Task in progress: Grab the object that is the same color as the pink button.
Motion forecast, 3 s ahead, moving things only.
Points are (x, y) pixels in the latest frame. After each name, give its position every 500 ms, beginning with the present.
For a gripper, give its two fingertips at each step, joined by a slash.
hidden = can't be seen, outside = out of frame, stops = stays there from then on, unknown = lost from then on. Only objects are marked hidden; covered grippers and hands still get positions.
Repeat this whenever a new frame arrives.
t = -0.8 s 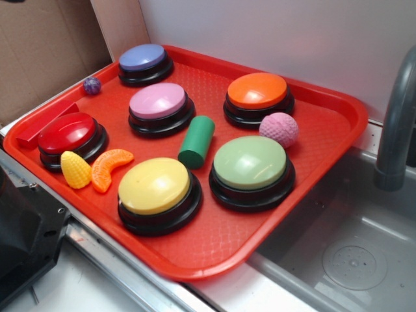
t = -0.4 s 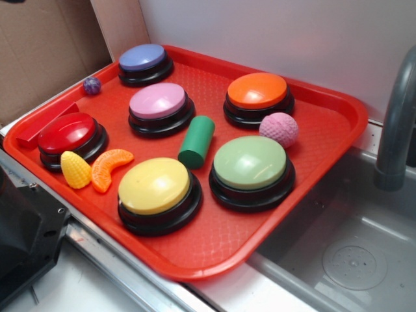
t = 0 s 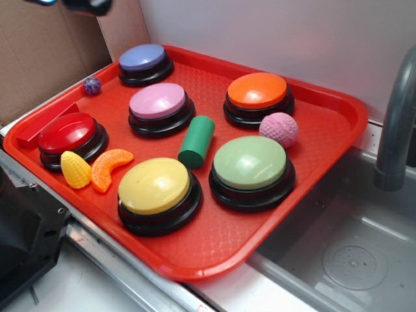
pink dimpled ball: (279, 130) (279, 130) (279, 130) (276, 131) (274, 131) (268, 117) (264, 108)
robot's right gripper: (57, 7)/(98, 13) (189, 59)/(241, 67) (252, 104)/(306, 112) (262, 125)/(316, 136) (263, 132)/(304, 139) (264, 132)/(294, 138) (239, 75)/(265, 82)

